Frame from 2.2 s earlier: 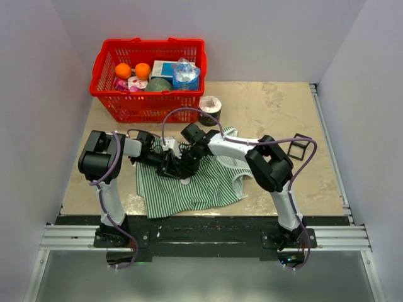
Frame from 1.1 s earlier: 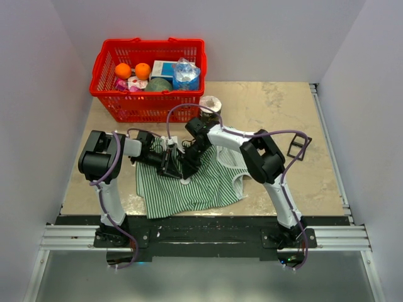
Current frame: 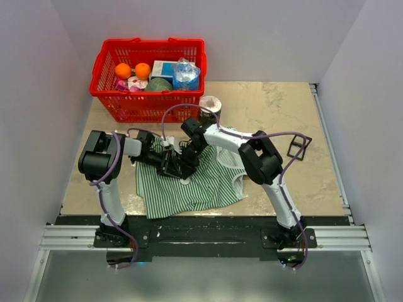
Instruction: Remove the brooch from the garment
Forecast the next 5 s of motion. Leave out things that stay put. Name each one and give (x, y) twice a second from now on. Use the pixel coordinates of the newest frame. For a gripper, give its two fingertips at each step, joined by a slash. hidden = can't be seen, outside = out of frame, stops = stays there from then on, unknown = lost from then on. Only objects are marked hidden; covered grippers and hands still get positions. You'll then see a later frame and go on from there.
small round brooch: (185, 180) (184, 181) (180, 183) (175, 185) (178, 185) (178, 185) (178, 185) (177, 185) stops
robot's left gripper: (181, 176)/(181, 176) (182, 176)/(182, 176) (182, 175)/(182, 175) (179, 177)/(179, 177) (166, 157)/(168, 158) (137, 150)/(144, 151) (127, 147)/(135, 148) stops
robot's right gripper: (184, 180)/(184, 176) (185, 181)/(186, 178) (185, 184)/(185, 181) (185, 185)/(186, 181) (193, 171)/(195, 166) (181, 180)/(184, 175) (180, 185)/(183, 180) (178, 186)/(181, 181) (176, 184)/(179, 180) (174, 184)/(177, 180) (174, 186)/(176, 183)

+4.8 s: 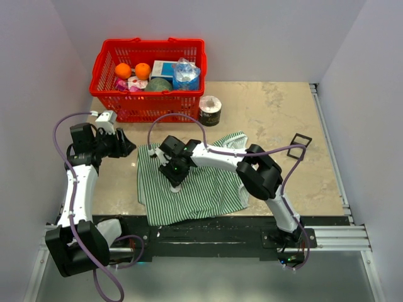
small round brooch: (176, 187) (178, 189) (178, 190) (178, 190) (179, 191) (180, 165) hidden hidden hidden hidden (182, 154)
robot's left gripper: (127, 145)/(135, 146) (127, 144)/(136, 145) (128, 144)/(136, 145) (128, 145)/(137, 146) (128, 145)/(136, 146) (156, 154)/(161, 155) (170, 152)/(172, 152) (175, 153)/(176, 152) (176, 153)/(178, 153) (179, 152)/(179, 152) (180, 157)/(180, 157)
robot's right gripper: (174, 186)/(176, 183) (174, 187)/(177, 184) (174, 188)/(177, 183) (176, 189)/(179, 186) (177, 190)/(177, 190) (179, 164)/(179, 164) (180, 151)/(180, 151) (177, 150)/(177, 150) (177, 149)/(177, 149) (177, 149)/(178, 144) (190, 138)/(195, 128)

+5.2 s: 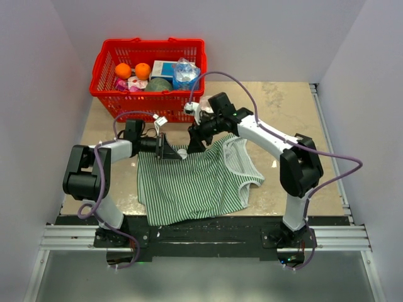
robot's right gripper: (188, 152)/(191, 143) (185, 158)/(187, 154) (185, 156)/(185, 154) (184, 155)/(185, 153) (185, 155)/(185, 153) (186, 155)/(186, 154) (185, 154)/(186, 154) (186, 154)/(186, 153) (185, 151)/(186, 151) (185, 144)/(186, 144) (185, 134)/(186, 133)

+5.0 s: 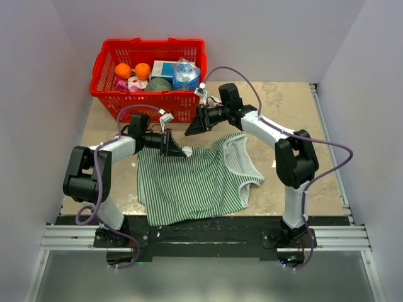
small round brooch: (187, 151) (187, 152) (189, 156) (185, 142) (189, 134) (193, 130) (198, 127) (213, 123) (269, 137) (293, 151) (296, 146)
robot's left gripper: (186, 155)/(186, 155) (182, 154)/(182, 154) (185, 152)/(185, 152) (181, 139)/(181, 139) (186, 130)/(186, 130) (190, 125)/(190, 125) (191, 126)/(191, 126) (191, 127)/(193, 141) (190, 134)/(197, 152) (186, 134)/(193, 151) (187, 136)/(193, 153)
robot's right gripper: (185, 134)/(186, 133) (196, 128)/(198, 124) (206, 116)/(212, 112) (203, 124)/(206, 124) (199, 127)/(200, 128) (197, 128)/(197, 128) (196, 130)/(196, 130) (216, 124)/(216, 124) (273, 141)/(273, 141) (292, 156)/(292, 156) (296, 148)/(296, 148)

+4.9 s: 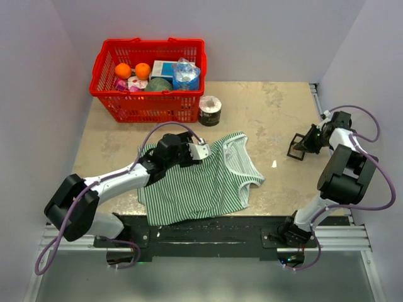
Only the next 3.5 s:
green and white striped garment: (194, 181) (194, 181) (194, 181) (194, 181) (194, 181) (194, 181) (193, 175) (192, 164)
robot's left gripper: (187, 136)/(193, 153) (187, 136)/(193, 153) (188, 137)/(194, 153) (188, 137)/(194, 153) (188, 137)/(194, 153) (186, 140)/(191, 156) (180, 167)/(181, 175) (175, 143)/(175, 152)
robot's right gripper: (296, 148)/(296, 148) (296, 146)/(296, 147) (296, 146)/(296, 146) (293, 150)/(295, 152) (288, 147)/(302, 158) (290, 145)/(306, 157) (279, 127)/(295, 134) (277, 112)/(294, 118)

